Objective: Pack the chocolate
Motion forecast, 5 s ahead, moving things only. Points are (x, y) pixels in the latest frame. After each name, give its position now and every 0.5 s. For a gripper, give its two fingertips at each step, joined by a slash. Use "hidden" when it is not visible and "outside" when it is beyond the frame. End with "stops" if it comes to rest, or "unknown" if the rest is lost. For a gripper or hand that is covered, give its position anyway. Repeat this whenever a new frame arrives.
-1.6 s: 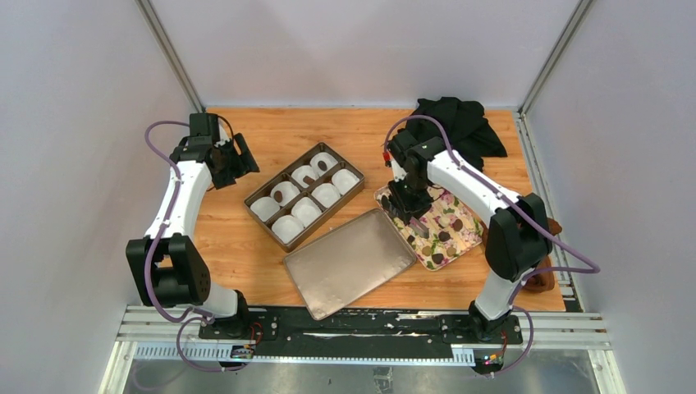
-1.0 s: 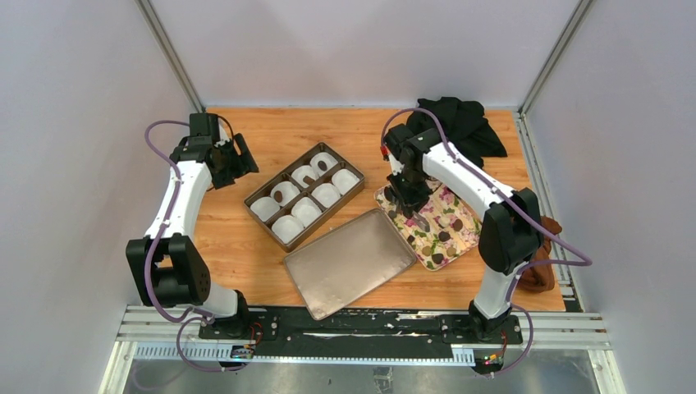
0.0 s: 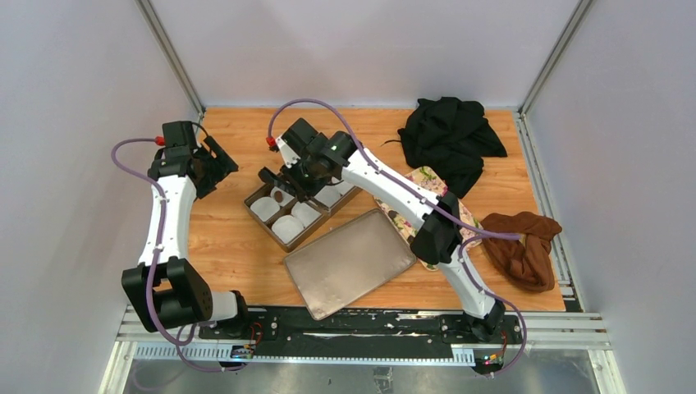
metal tongs with black tips: (296, 193) (294, 207) (294, 216) (313, 203) (363, 205) (430, 225) (426, 221) (423, 222) (422, 215) (392, 201) (322, 221)
brown oval chocolate: (264, 174) (264, 193) (264, 205) stops
dark round chocolate: hidden hidden hidden hidden (409, 213) (409, 213) (409, 213) (409, 213) (406, 202) (369, 179) (291, 207)
robot's left gripper: (215, 187)/(235, 169) (216, 187)/(235, 169) (216, 186)/(236, 169) (217, 185)/(238, 168) (218, 182)/(239, 166) (230, 169)/(253, 156) stops
robot's right gripper: (300, 201)/(303, 198) (295, 219)/(298, 216) (296, 226)/(300, 221) (298, 220)/(302, 215) (381, 197)/(389, 193) (431, 235)/(441, 232) (423, 232)/(434, 230) (425, 236)/(435, 232) (428, 229)/(434, 227) (389, 198)/(394, 195) (322, 233)/(326, 230)

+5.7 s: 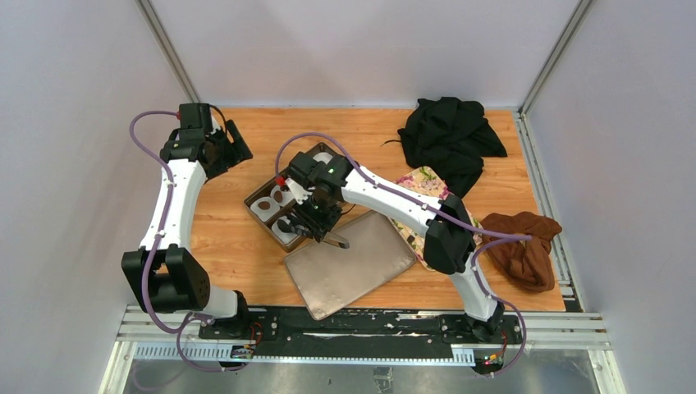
metal tongs with black tips: (315, 234) (340, 204) (412, 221) (412, 222) (408, 216) (380, 203) (331, 220) (332, 219) (364, 193) (422, 209) (412, 207)
brown almond-shaped chocolate: hidden (398, 202) (398, 202) (398, 202) (395, 195) (362, 181) (304, 208) (301, 216) stops
robot's right gripper: (318, 241)/(324, 234) (336, 215)/(340, 212) (421, 229)/(429, 227) (411, 228)/(420, 227) (413, 227)/(418, 226) (363, 200)/(367, 198) (333, 224)/(337, 221) (331, 225)/(338, 220) (359, 199)/(364, 196) (421, 212)/(429, 210) (413, 214)/(422, 211)

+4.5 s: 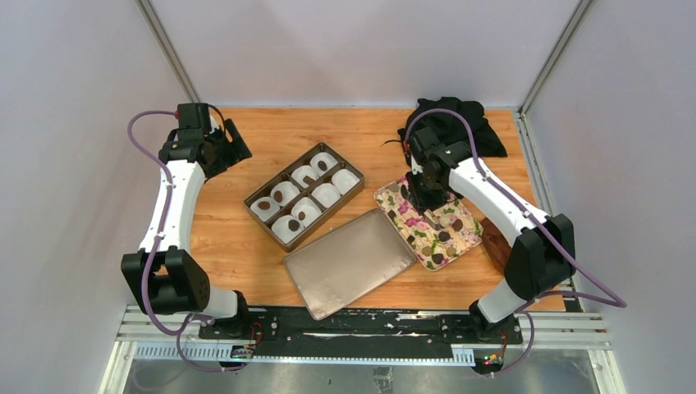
metal tongs with black tips: (422, 209) (413, 207) (411, 204) (412, 200) (393, 200) (350, 209) (350, 210) (374, 215) (419, 227) (411, 230) (412, 230)
light brown chocolate: (394, 188) (394, 188) (394, 186) (395, 178) (373, 175) (324, 190) stops
robot's right gripper: (421, 212)/(428, 210) (413, 214)/(422, 211) (413, 212)/(422, 208) (417, 209)/(421, 208) (394, 195)/(399, 192) (354, 214)/(358, 211) (352, 216)/(359, 211) (387, 195)/(391, 193) (419, 233)/(427, 231) (412, 236)/(419, 234) (413, 235)/(421, 233)

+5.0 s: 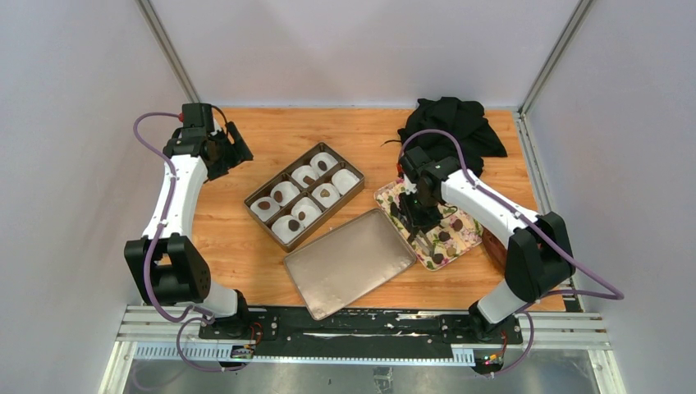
metal tongs with black tips: (412, 230) (414, 230) (403, 207) (366, 189) (366, 191) (372, 177) (378, 149) (367, 147) stops
small dark chocolate: (395, 210) (396, 208) (385, 183) (346, 170) (341, 185) stops
robot's left gripper: (228, 171)/(250, 157) (228, 171)/(250, 157) (227, 170)/(250, 156) (224, 169)/(247, 155) (223, 170)/(247, 156) (223, 170)/(247, 156) (226, 176)/(250, 162) (228, 182)/(251, 168) (262, 190)/(287, 182) (303, 228)/(329, 235) (298, 228)/(323, 238)
robot's right gripper: (413, 235)/(421, 233) (415, 234)/(420, 233) (405, 203)/(410, 202) (368, 195)/(373, 193) (366, 197)/(373, 193) (371, 189)/(376, 187) (378, 146)/(382, 145) (364, 150)/(378, 147) (375, 132)/(394, 127) (405, 233)/(423, 233) (401, 271)/(416, 279)

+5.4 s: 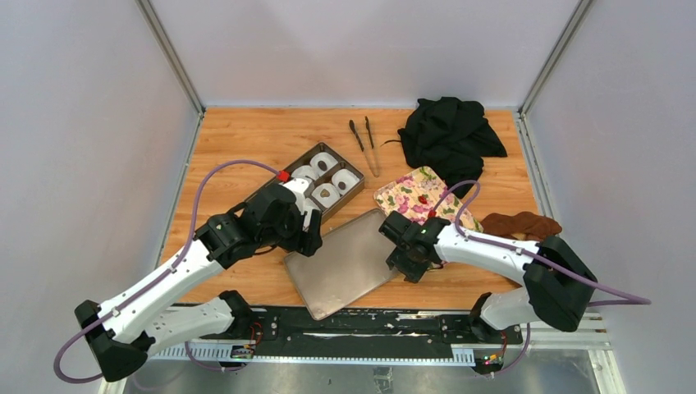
bronze rectangular box lid: (350, 263) (351, 265) (356, 272) (362, 271) (360, 270) (353, 262) (352, 263) (340, 250) (319, 218) (269, 165) (281, 149)
robot's left gripper: (297, 231)/(322, 241) (297, 233)/(321, 243) (300, 240)/(322, 253) (308, 246)/(329, 260) (317, 244)/(336, 257) (326, 248)/(339, 256) (338, 254)/(341, 257) (331, 244)/(334, 245) (314, 221)/(317, 223) (263, 151)/(268, 153) (277, 141)/(281, 144)
robot's right gripper: (393, 268)/(405, 277) (396, 276)/(397, 276) (403, 267)/(403, 267) (416, 257)/(416, 257) (412, 252)/(412, 252) (406, 247)/(406, 247) (405, 248)/(405, 248) (394, 242)/(400, 246) (393, 233)/(402, 239) (406, 210)/(417, 216) (396, 180)/(405, 186)

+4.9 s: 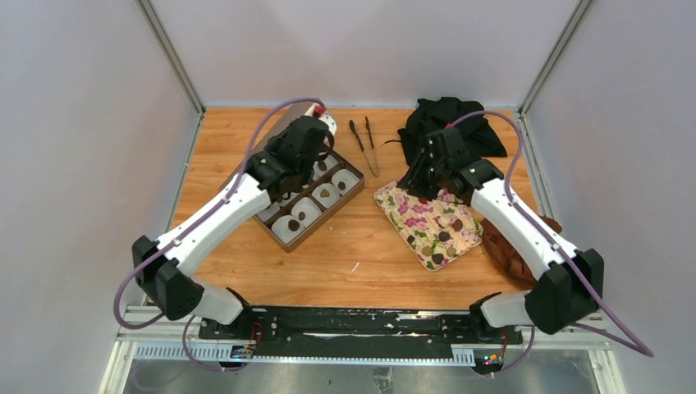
bronze rectangular box lid: (278, 147) (297, 161) (301, 174) (301, 175) (302, 181) (303, 184) (303, 184) (294, 181) (295, 182) (295, 182) (301, 187)
robot's left gripper: (271, 139)/(275, 143) (303, 149)/(305, 152) (308, 165)/(310, 168) (307, 166)/(309, 169) (310, 173)/(312, 175) (313, 171)/(320, 182) (318, 170)/(333, 185) (315, 170)/(336, 188) (272, 122)/(301, 124) (274, 143)/(296, 137) (288, 159)/(307, 152)
robot's right gripper: (398, 185)/(407, 191) (381, 160)/(391, 168) (387, 155)/(396, 165) (387, 163)/(396, 173) (390, 164)/(398, 173) (391, 164)/(400, 174) (392, 165)/(401, 175) (394, 165)/(404, 174) (391, 170)/(401, 178) (385, 177)/(397, 183) (385, 180)/(397, 185)

